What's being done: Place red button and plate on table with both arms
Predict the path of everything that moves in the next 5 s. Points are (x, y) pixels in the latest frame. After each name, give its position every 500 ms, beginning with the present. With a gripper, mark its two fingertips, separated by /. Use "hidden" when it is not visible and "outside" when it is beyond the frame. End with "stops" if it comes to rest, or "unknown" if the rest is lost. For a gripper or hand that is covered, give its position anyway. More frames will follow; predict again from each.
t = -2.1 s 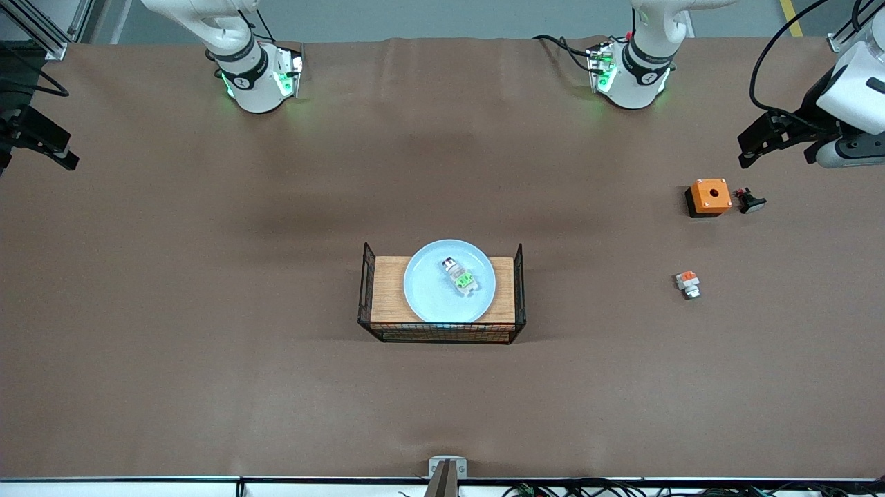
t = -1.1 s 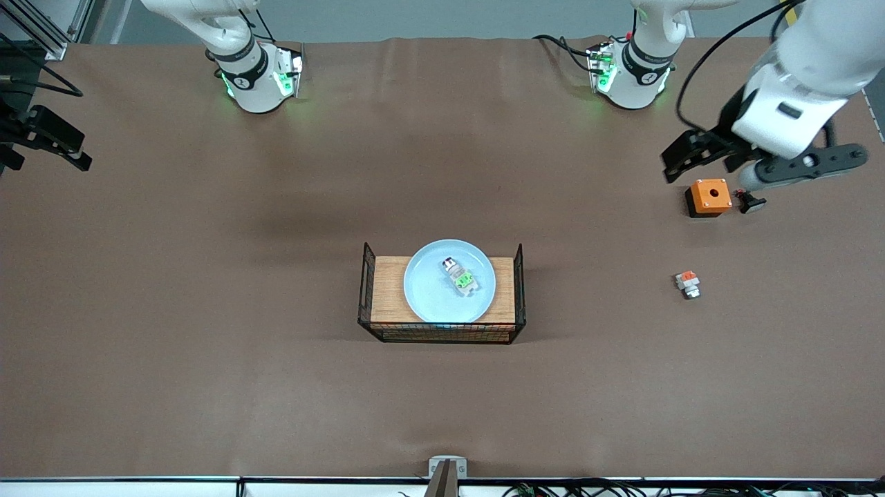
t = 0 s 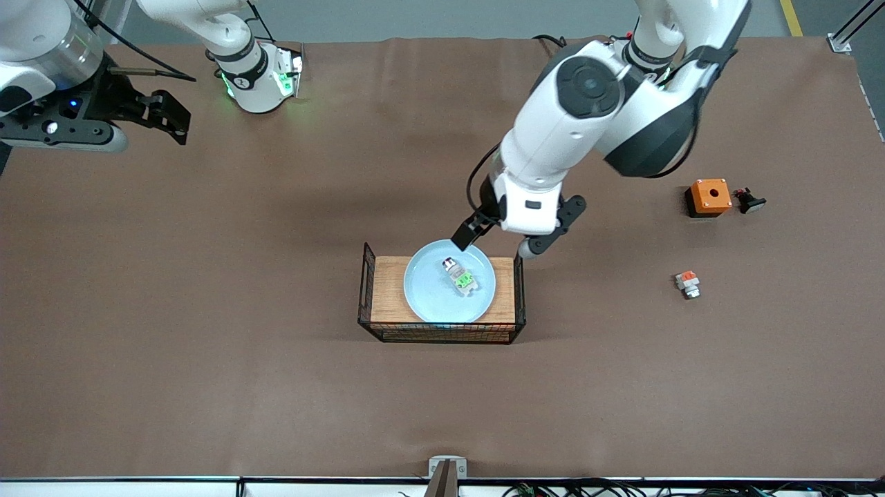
green and white push button: (460, 276) (460, 276) (460, 276) (460, 275) (486, 258) (594, 243) (704, 262) (751, 275) (741, 283) (731, 284) (727, 283)
robot's left gripper: (461, 246)/(493, 216) (445, 276)/(469, 246) (449, 288)/(471, 263) (451, 288)/(462, 275) (464, 264)/(477, 250) (587, 248)/(604, 234) (691, 264)/(710, 255) (752, 279)/(770, 274) (729, 286)/(745, 283) (719, 289)/(740, 286) (761, 286)/(804, 280)
robot's right gripper: (123, 135)/(184, 139) (180, 127)/(231, 138) (253, 110)/(295, 133) (332, 113)/(361, 144) (397, 139)/(423, 169) (430, 162)/(446, 194) (437, 189)/(445, 223) (437, 218)/(444, 252) (444, 226)/(451, 252) (444, 233)/(449, 252) (445, 239)/(449, 252)

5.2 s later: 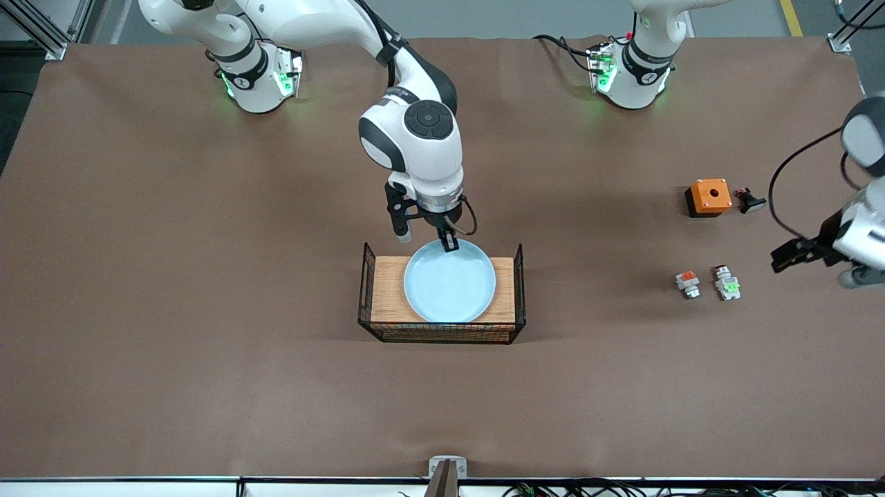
light blue plate: (449, 282) (459, 281) (456, 279) (442, 264) (395, 230) (312, 232) (218, 245) (188, 267) (190, 276) (194, 284) (198, 287)
robot's left gripper: (780, 267)/(827, 261) (830, 205)/outside (824, 177)/outside (772, 166)/(833, 160) (768, 167)/(829, 161) stops
robot's right gripper: (446, 242)/(448, 250) (449, 247)/(450, 249) (449, 245)/(449, 246) (433, 222)/(433, 223) (384, 182)/(385, 183) (271, 185)/(273, 186) (173, 221)/(175, 221) (141, 255)/(143, 255) (139, 272)/(141, 272) (155, 282)/(156, 282) (163, 286)/(164, 285)

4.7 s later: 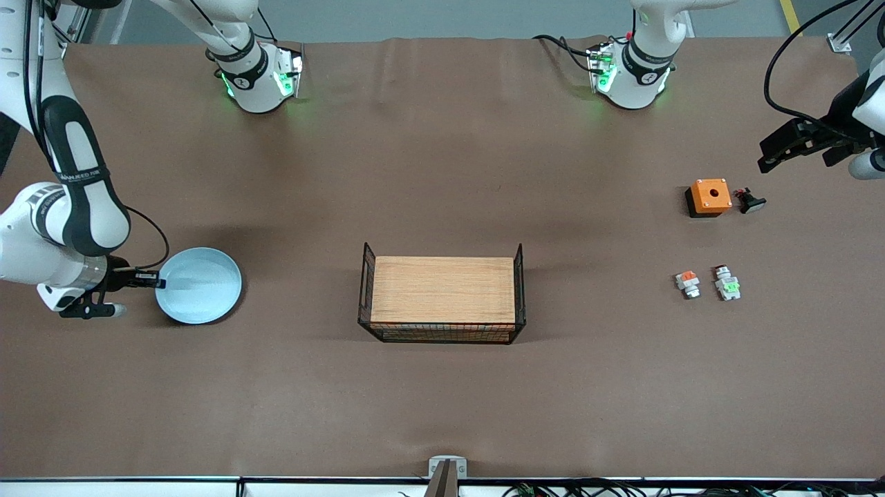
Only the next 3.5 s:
robot's right gripper: (160, 284)/(161, 284) (162, 287)/(165, 287) (155, 290)/(170, 290) (138, 293)/(173, 293) (140, 268)/(181, 271) (104, 234)/(151, 237) (71, 209)/(123, 213) (54, 199)/(108, 204)

